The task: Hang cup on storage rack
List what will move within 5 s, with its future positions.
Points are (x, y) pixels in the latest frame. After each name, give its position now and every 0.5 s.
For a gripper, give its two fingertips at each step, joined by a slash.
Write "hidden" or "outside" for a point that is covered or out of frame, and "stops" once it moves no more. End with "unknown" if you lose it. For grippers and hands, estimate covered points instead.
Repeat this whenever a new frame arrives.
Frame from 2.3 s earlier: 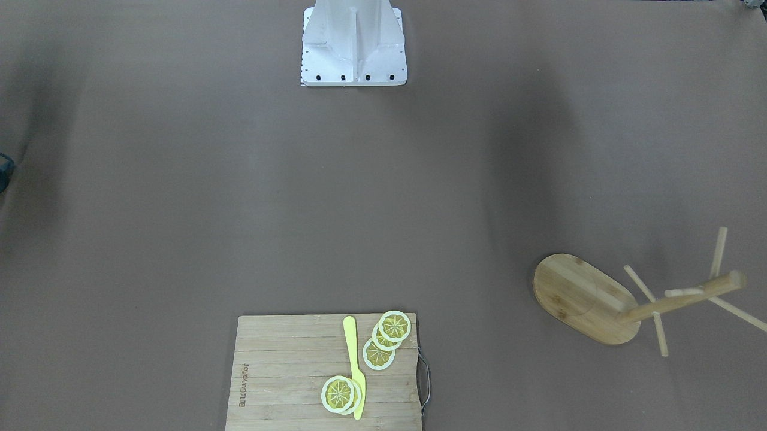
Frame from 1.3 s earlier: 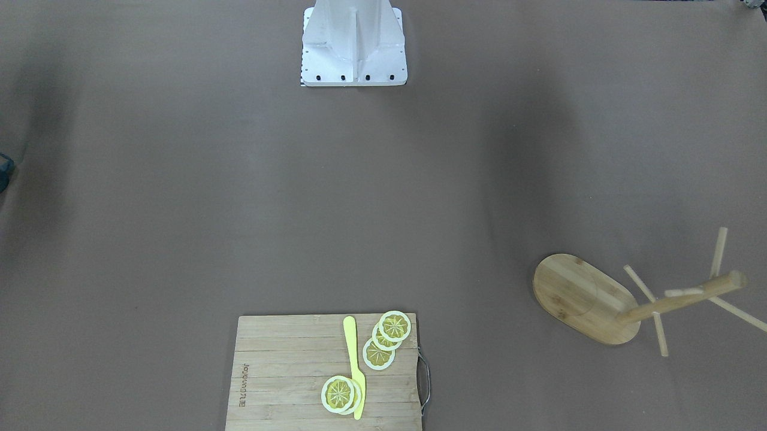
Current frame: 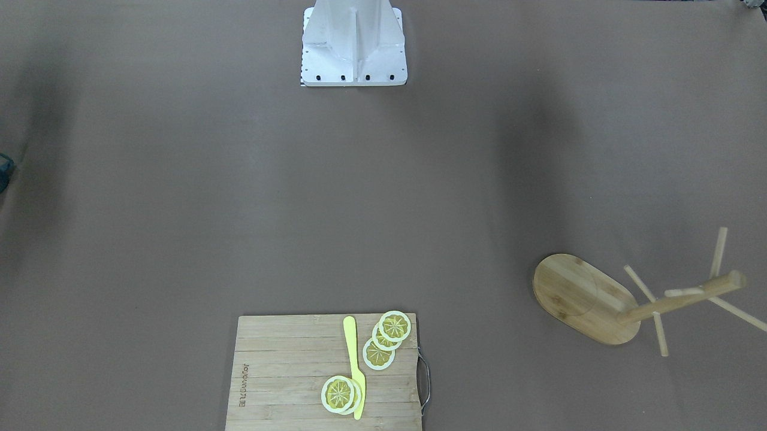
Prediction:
blue mug: (1, 175) (1, 175) (1, 175) (1, 175) (1, 175) (2, 183) (3, 200) (21, 225) (59, 258) (127, 250) (205, 228)
robot's right gripper: outside outside outside outside outside outside outside outside (19, 255)/(17, 255) (96, 254)/(94, 253) (191, 215)/(189, 214)

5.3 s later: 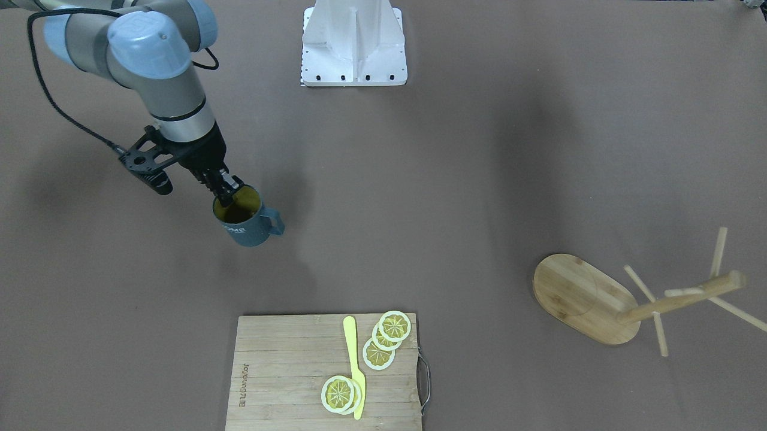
blue mug: (247, 217) (297, 205) (334, 198) (339, 198) (345, 198) stops
robot's left gripper: outside outside outside outside outside outside outside outside (733, 170)/(685, 140) (641, 207)/(600, 171) (533, 240)/(497, 206)
robot's right gripper: (226, 203)/(224, 202) (280, 181)/(279, 179) (329, 181)/(328, 179) (338, 181)/(336, 179) (340, 186)/(328, 174) (317, 197)/(280, 175) (209, 222)/(159, 208) (48, 229)/outside outside outside outside

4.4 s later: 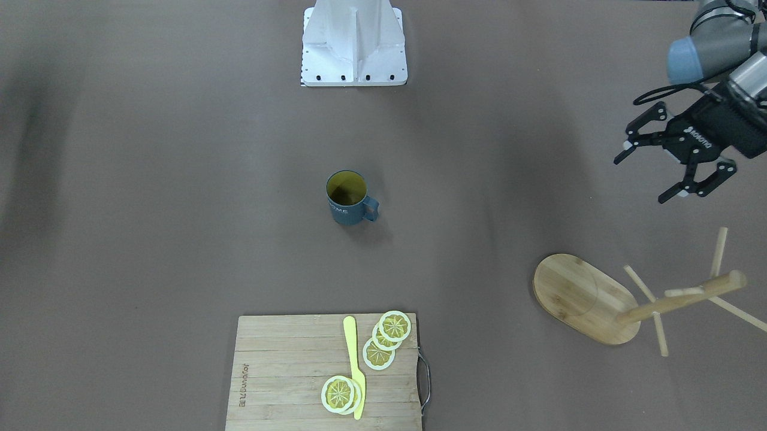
robot's left gripper: (659, 199)/(617, 164) (551, 235)/(514, 201) (466, 250)/(436, 218) (426, 234)/(400, 203) (401, 221)/(379, 194) (386, 221)/(369, 200) (380, 223)/(365, 206) (375, 223)/(361, 207) (375, 229)/(362, 214) (375, 235)/(361, 220) (366, 232)/(354, 219)

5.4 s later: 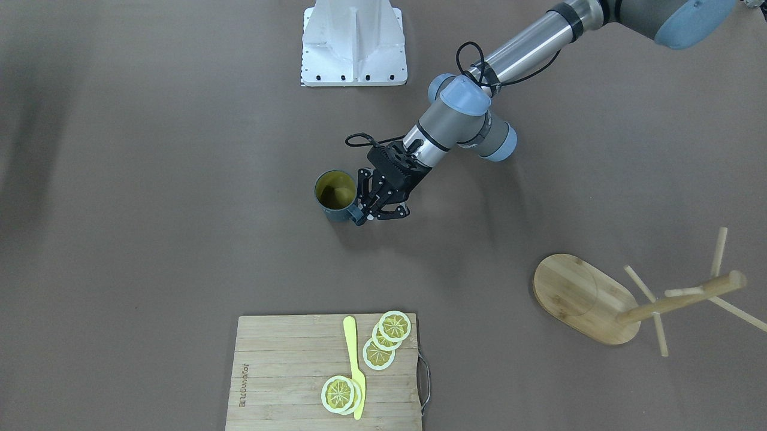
blue mug: (338, 196) (339, 198) (354, 204) (380, 213) (405, 221) (454, 239) (532, 267) (610, 295) (638, 297) (661, 295) (675, 295)
robot's left gripper: (360, 226)/(353, 219) (355, 222)/(354, 220) (369, 234)/(367, 233) (379, 223)/(378, 222) (390, 219)/(389, 219) (426, 235)/(427, 235) (509, 268)/(512, 269) (562, 287)/(566, 288) (593, 275)/(596, 276) (617, 280)/(621, 281) (624, 285)/(627, 286)

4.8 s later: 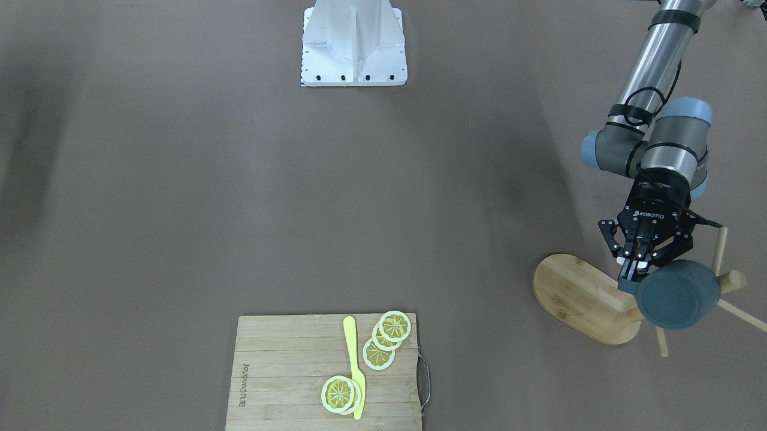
blue mug: (676, 295) (674, 297) (672, 302) (672, 310) stops
robot's left gripper: (624, 285)/(627, 285) (624, 287)/(627, 288) (620, 291)/(624, 292) (614, 290)/(629, 294) (595, 273)/(655, 287) (592, 247)/(655, 257) (572, 208)/(634, 209) (513, 171)/(550, 148) (493, 160)/(505, 119) (498, 162)/(482, 117) (519, 183)/(482, 148)

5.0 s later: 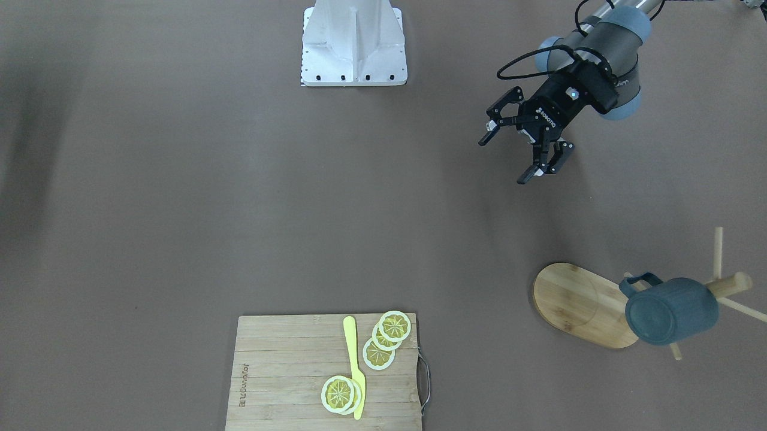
robot's left gripper: (518, 182)/(482, 147) (530, 187)/(487, 159) (572, 194)/(525, 169) (642, 205)/(588, 181) (717, 200)/(659, 175) outside/(715, 164) outside/(763, 153) outside outside stops

